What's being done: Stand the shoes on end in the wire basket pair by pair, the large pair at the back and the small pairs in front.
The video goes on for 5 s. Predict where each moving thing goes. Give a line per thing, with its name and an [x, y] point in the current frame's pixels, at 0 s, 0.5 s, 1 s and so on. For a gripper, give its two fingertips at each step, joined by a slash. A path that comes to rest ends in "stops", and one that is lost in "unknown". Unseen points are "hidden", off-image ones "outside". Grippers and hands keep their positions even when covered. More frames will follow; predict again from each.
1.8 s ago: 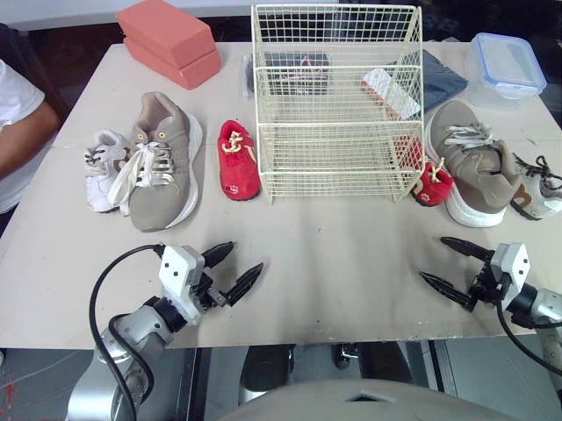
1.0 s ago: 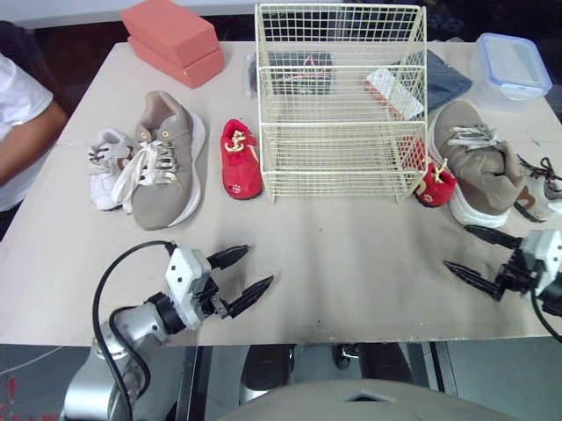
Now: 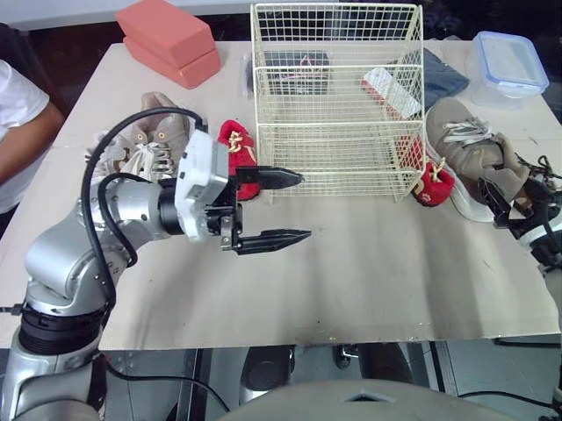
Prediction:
large grey sneaker: [475, 160] [499, 138] [500, 111] [413, 87] [351, 180] [321, 223] [319, 222] [348, 186] [362, 148] [366, 111] [368, 81]
left gripper: [304, 179]/[312, 232] [309, 173]/[317, 229] [295, 147]/[305, 204] [230, 72]/[248, 126] [273, 133]/[274, 188] [299, 170]/[295, 212] [311, 182]/[313, 205] [322, 152]/[328, 171] [327, 115]/[338, 131] [328, 73]/[343, 87] [327, 40]/[346, 55]
right gripper: [518, 175]/[480, 178] [542, 155]/[520, 160] [553, 131]/[544, 135] [508, 112]/[498, 109] [432, 181]/[423, 173] [398, 207]/[384, 194] [403, 188]/[381, 185] [450, 106]/[424, 169] [459, 57]/[433, 126] [442, 30]/[419, 66] [427, 9]/[406, 18]

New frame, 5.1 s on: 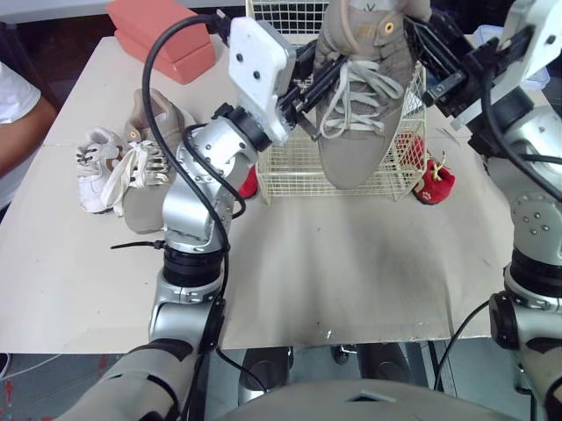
large grey sneaker: [367, 81] [380, 40] [389, 13] [390, 9] [381, 28] [379, 47] [379, 53] stops
left gripper: [325, 40]/[345, 57] [298, 62]/[325, 93] [276, 80]/[306, 118] [263, 87]/[293, 124] [244, 88]/[276, 124] [236, 89]/[267, 126] [229, 84]/[261, 121] [222, 76]/[255, 114] [211, 76]/[244, 112] [186, 105]/[210, 127] [161, 134]/[177, 142]
right gripper: [426, 9]/[404, 18] [445, 3]/[426, 7] [457, 0]/[439, 0] outside [432, 0]/[420, 0] [429, 4]/[415, 11] [437, 18]/[411, 36] [447, 34]/[408, 63] [450, 52]/[401, 91] [421, 80]/[380, 122] [392, 108]/[358, 154]

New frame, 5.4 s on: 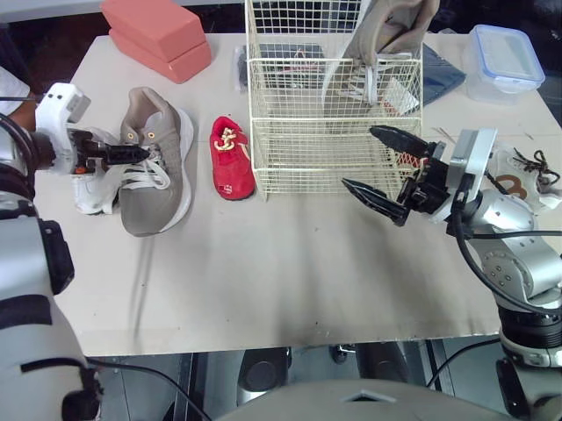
large grey sneaker: [155, 162] [149, 166] [152, 152] [120, 75] [197, 32] [250, 10] [282, 16] [292, 38] [301, 52] stops
left gripper: [140, 158]/[150, 153] [130, 165]/[137, 162] [128, 153]/[137, 148] [88, 77]/[97, 68] [147, 22]/[162, 20] [205, 0]/[221, 0] [240, 0]/[255, 0] [252, 5]/[270, 11] [249, 11]/[292, 40] [243, 22]/[295, 58] [287, 102]/[313, 147]
right gripper: [369, 130]/[342, 180] [369, 127]/[341, 177] [369, 126]/[341, 176] [368, 117]/[340, 169] [411, 68]/[367, 124] [442, 46]/[388, 98] [453, 42]/[395, 91] [456, 38]/[397, 87] [453, 40]/[394, 88] [475, 81]/[420, 117] [474, 145]/[430, 166]

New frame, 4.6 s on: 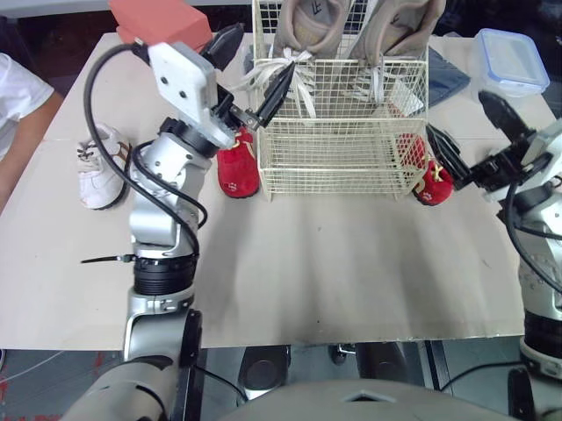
small red shoe: [424, 172] [424, 172] [415, 182] [403, 194] [391, 206] [357, 205] [361, 184] [376, 159] [391, 133] [390, 120] [388, 107]
left gripper: [241, 25]/[294, 61] [298, 121]/[318, 168] [311, 143]/[321, 193] [313, 147]/[319, 198] [316, 150]/[317, 203] [320, 175]/[317, 225] [326, 172]/[327, 211] [332, 161]/[339, 187] [338, 149]/[351, 163] [321, 133]/[340, 156] [303, 118]/[328, 148]
right gripper: [480, 91]/[427, 125] [473, 158]/[431, 176] [463, 187]/[432, 194] [453, 205]/[433, 203] [443, 223]/[433, 211] [411, 216]/[401, 203] [409, 191]/[397, 184] [415, 164]/[402, 162] [421, 137]/[407, 140] [420, 118]/[406, 122] [418, 99]/[405, 105]

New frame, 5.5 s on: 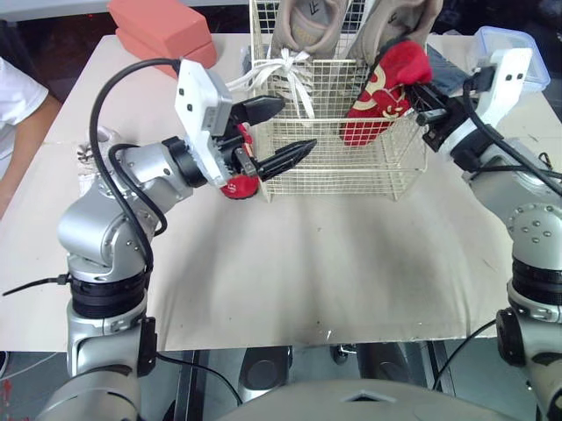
small red shoe: [387, 94] [388, 99] [388, 105] [389, 111] stops
small red shoe: [237, 160] [237, 160] [237, 160] [237, 160] [237, 160] [238, 154] [238, 150] [237, 146] [233, 148] [232, 148] [228, 143]
left gripper: [285, 102]/[317, 140] [257, 106]/[288, 136] [228, 109]/[260, 132] [199, 113]/[231, 128] [220, 149]/[237, 150] [221, 140]/[231, 137] [224, 134]/[232, 131] [227, 129]/[235, 126] [225, 125]/[233, 122] [225, 126]/[233, 124] [221, 126]/[228, 122]
right gripper: [416, 81]/[405, 87] [411, 102]/[393, 123] [406, 124]/[382, 159] [400, 146]/[371, 195] [388, 146]/[360, 196] [389, 145]/[359, 195] [388, 147]/[357, 195] [386, 149]/[354, 196] stops

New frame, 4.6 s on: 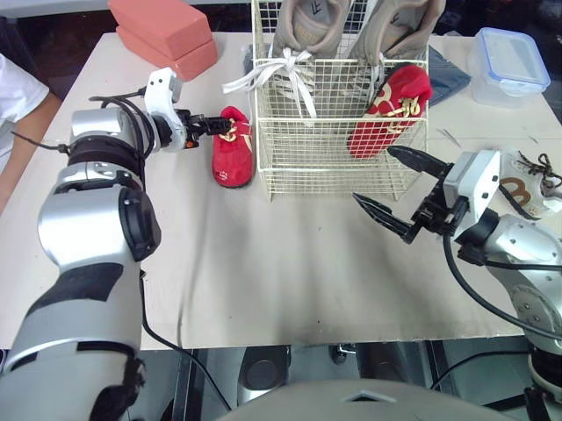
small red shoe: [232, 148] [227, 141] [223, 134] [229, 110] [241, 73] [253, 37] [262, 53] [280, 65] [283, 81] [291, 97] [291, 101]
left gripper: [226, 127]/[234, 125] [219, 125]/[226, 122] [213, 124]/[219, 119] [208, 94]/[216, 91] [204, 47]/[215, 46] [200, 0]/[215, 0] [220, 22]/[234, 24] [247, 37]/[263, 39] [252, 60]/[268, 65] [241, 78]/[284, 87] [228, 116]/[273, 127]
right gripper: [386, 149]/[352, 193] [386, 147]/[352, 193] [386, 145]/[352, 193] [393, 133]/[357, 181] [405, 112]/[364, 160] [417, 92]/[371, 139] [424, 89]/[376, 134] [426, 85]/[377, 132] [425, 95]/[377, 139] [424, 97]/[375, 142] [471, 100]/[420, 135]

